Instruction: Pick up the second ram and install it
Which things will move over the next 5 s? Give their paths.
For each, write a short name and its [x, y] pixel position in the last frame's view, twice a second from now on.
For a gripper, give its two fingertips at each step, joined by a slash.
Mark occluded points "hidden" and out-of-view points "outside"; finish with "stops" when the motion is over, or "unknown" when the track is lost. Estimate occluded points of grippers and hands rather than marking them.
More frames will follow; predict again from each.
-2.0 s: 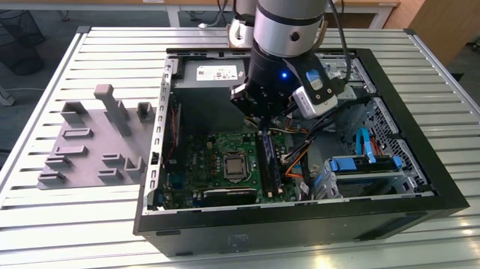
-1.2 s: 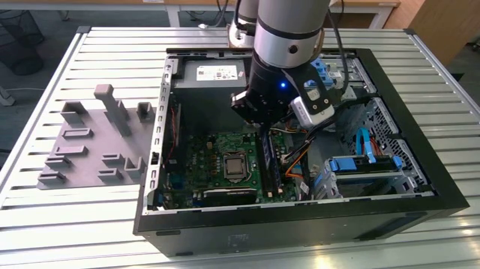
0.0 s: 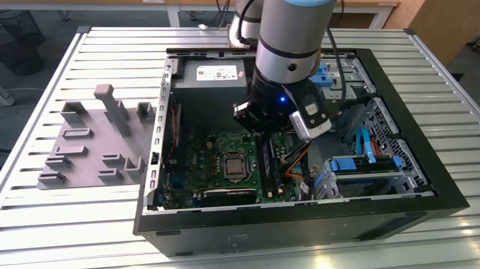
dark RAM stick: [267, 146] [267, 149] [266, 151] [266, 152] [266, 152] [266, 155] [266, 157] stops
gripper: [264, 142]/[262, 142] [265, 144]/[263, 144] [264, 147]/[262, 147] [264, 147]/[262, 147] [264, 147]/[262, 147] [265, 149]/[263, 149] [264, 151]/[262, 151] stops

